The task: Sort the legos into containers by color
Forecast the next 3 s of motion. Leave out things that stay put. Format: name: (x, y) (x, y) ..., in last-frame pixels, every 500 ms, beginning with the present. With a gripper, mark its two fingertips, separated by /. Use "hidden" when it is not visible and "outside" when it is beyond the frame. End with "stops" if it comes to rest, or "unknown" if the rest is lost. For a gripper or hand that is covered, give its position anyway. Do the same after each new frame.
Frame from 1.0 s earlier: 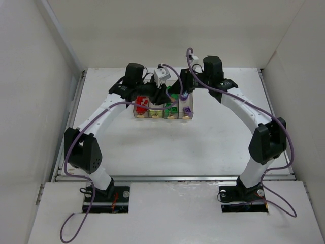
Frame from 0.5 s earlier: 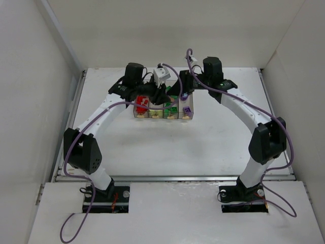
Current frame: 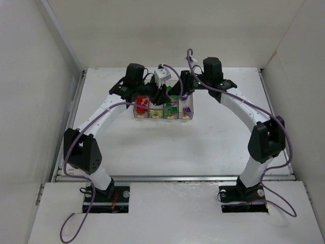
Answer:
green lego brick: (173, 97) (182, 85) (176, 94) (175, 96) hidden hidden (175, 96)
purple lego brick: hidden (161, 102) (161, 100) (169, 94) (185, 100) (182, 108) (182, 108)
robot's left gripper: (168, 95)/(170, 100) (158, 102)/(161, 106) (157, 100)/(160, 104) (170, 92)/(173, 96) (182, 99)/(186, 104) (174, 85)/(187, 95) (74, 67)/(93, 61)
robot's right gripper: (168, 92)/(172, 92) (178, 82)/(183, 83) (167, 92)/(178, 95) (183, 76)/(194, 80) (208, 76)/(222, 81) (217, 75)/(232, 81) (253, 76)/(269, 86)

